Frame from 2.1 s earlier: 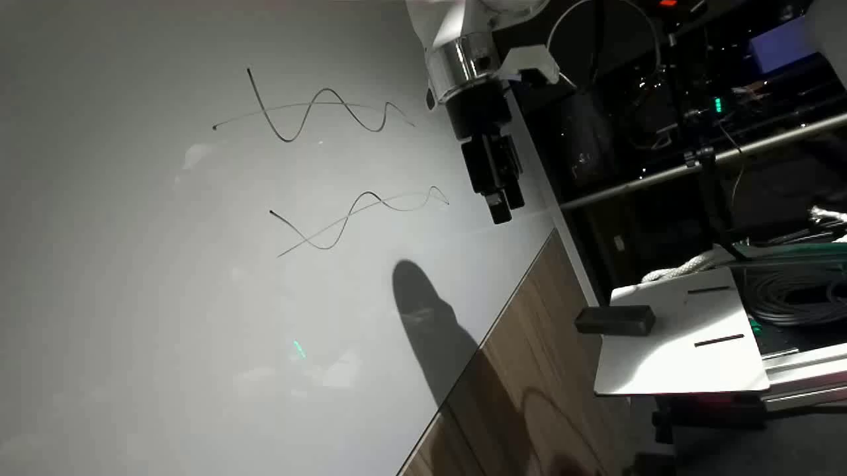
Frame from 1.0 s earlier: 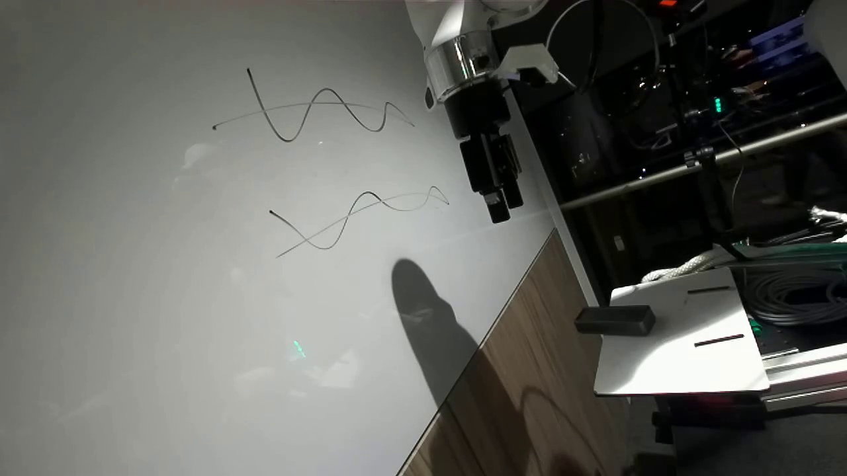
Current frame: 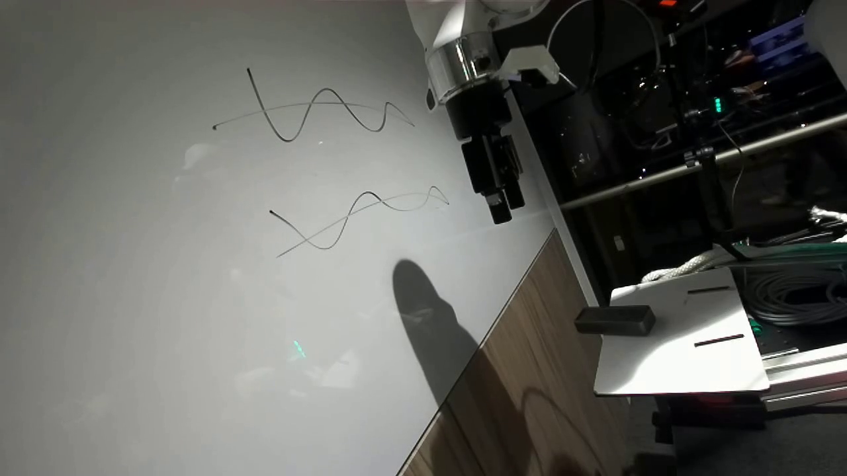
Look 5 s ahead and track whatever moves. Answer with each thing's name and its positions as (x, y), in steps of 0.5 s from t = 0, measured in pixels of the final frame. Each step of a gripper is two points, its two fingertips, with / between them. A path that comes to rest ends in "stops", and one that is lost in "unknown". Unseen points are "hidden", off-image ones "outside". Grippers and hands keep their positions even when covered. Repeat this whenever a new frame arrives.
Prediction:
gripper: (517, 207)/(506, 221) (547, 207)/(533, 228) (583, 215)/(567, 241) (597, 223)/(579, 249) (598, 232)/(579, 257) (608, 250)/(590, 277) (614, 263)/(598, 292) (620, 270)/(605, 300) (625, 274)/(611, 304) (622, 282)/(608, 312) (622, 285)/(608, 315)

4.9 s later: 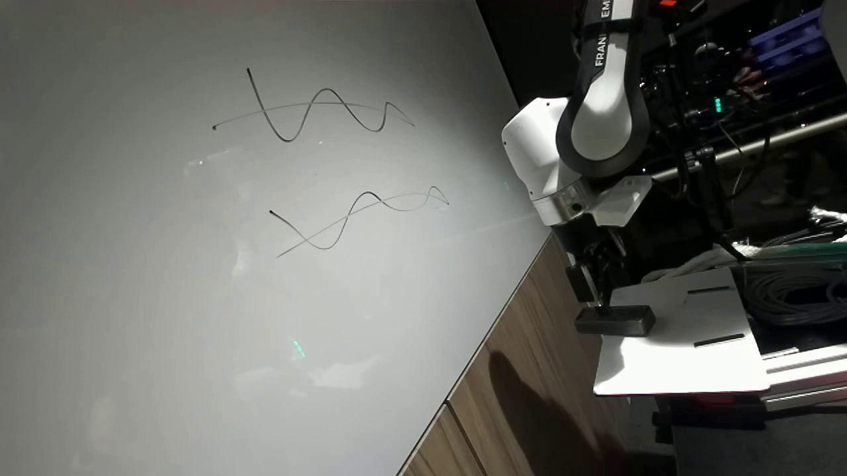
black whiteboard eraser: (614, 320) (614, 320) (614, 320) (614, 320) (614, 318) (614, 317) (604, 314) (574, 300) (524, 275) (468, 242) (404, 201)
gripper: (622, 285)/(608, 315) (623, 286)/(610, 315) (619, 292)/(608, 321) (619, 299)/(609, 328) (619, 300)/(610, 328) (620, 307)/(614, 324) (612, 306)/(607, 322) (584, 294)/(581, 311) (540, 273)/(537, 289) (475, 235)/(470, 251) (407, 200)/(399, 213)

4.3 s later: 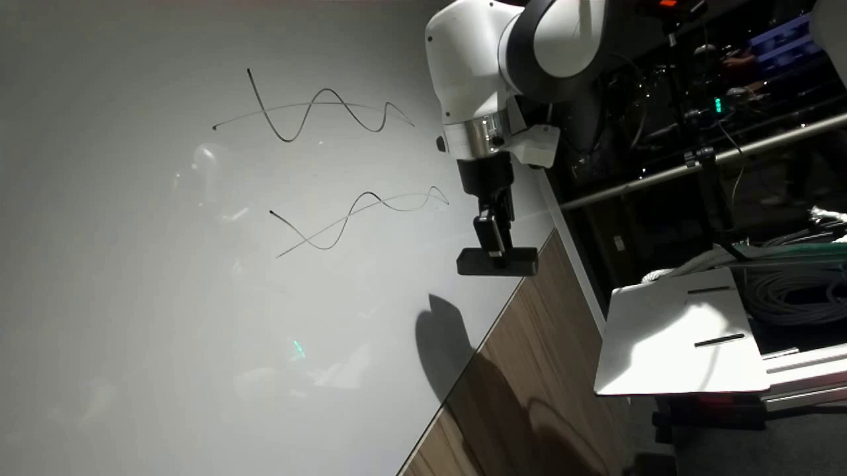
black whiteboard eraser: (498, 262) (434, 220) (370, 179) (308, 135) (261, 77) (247, 108) (247, 146) (248, 148) (266, 132) (310, 117) (363, 108)
gripper: (506, 251)/(501, 267) (441, 219)/(435, 234) (372, 179)/(361, 191) (329, 125)/(317, 135) (283, 65)/(269, 74) (269, 103)/(259, 120) (268, 143)/(260, 162) (269, 143)/(259, 162) (282, 130)/(270, 146) (326, 112)/(314, 125) (375, 106)/(364, 118)

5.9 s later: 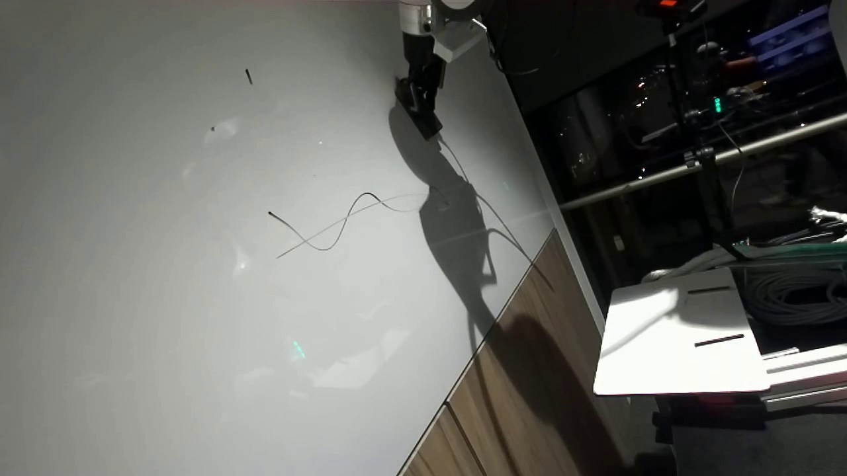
black whiteboard eraser: (418, 108) (357, 109) (281, 110) (255, 106) (261, 97) (266, 99) (269, 109) (274, 134) (279, 176) (295, 213) (324, 232)
gripper: (428, 109)/(417, 119) (380, 112)/(368, 122) (283, 103)/(267, 114) (274, 109)/(262, 122) (274, 107)/(264, 122) (307, 49)/(298, 62) (305, 70)/(296, 86) (279, 137)/(272, 158) (285, 164)/(280, 186) (310, 200)/(307, 224) (336, 223)/(336, 246)

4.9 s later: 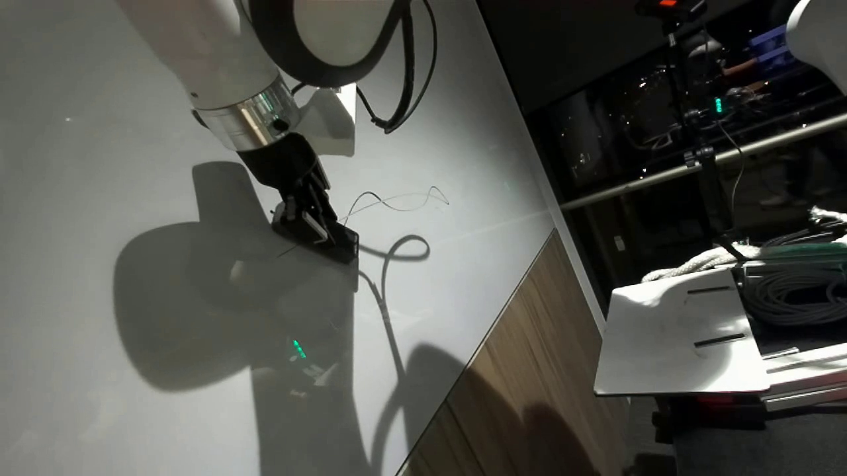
black whiteboard eraser: (315, 235) (348, 223) (387, 200) (423, 178) (441, 178) (443, 182) (421, 190) (378, 214) (326, 247) (284, 274) (284, 279)
gripper: (329, 220)/(328, 243) (357, 217)/(356, 239) (396, 189)/(395, 207) (433, 168)/(430, 184) (450, 172)/(446, 186) (452, 177)/(448, 191) (436, 185)/(432, 201) (380, 201)/(374, 219) (330, 242)/(324, 265) (303, 265)/(295, 292) (304, 270)/(297, 297)

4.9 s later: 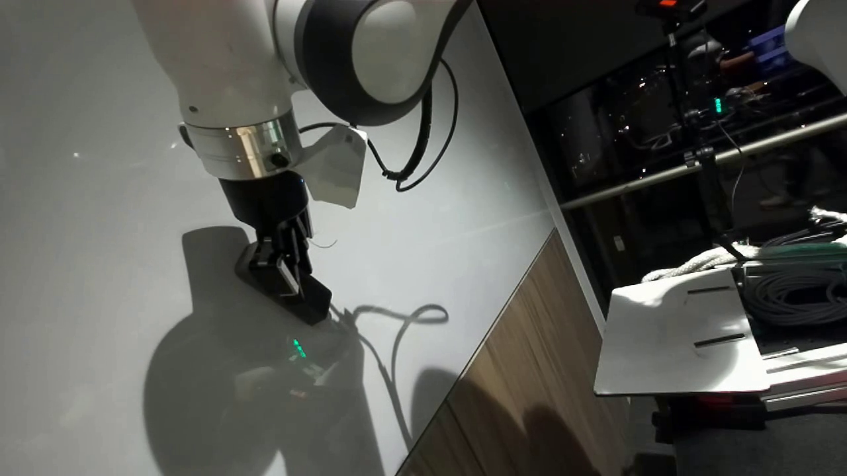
black whiteboard eraser: (283, 283) (291, 252) (316, 210) (340, 172) (335, 212) (309, 251) (296, 263) (315, 236) (337, 213) (373, 221) (421, 262)
gripper: (302, 272)/(295, 299) (309, 240)/(303, 264) (325, 199)/(317, 219) (355, 163)/(348, 179) (356, 195)/(351, 213) (327, 245)/(321, 268) (303, 255)/(297, 280) (311, 233)/(306, 256) (353, 197)/(350, 216) (379, 207)/(377, 226) (440, 252)/(442, 271)

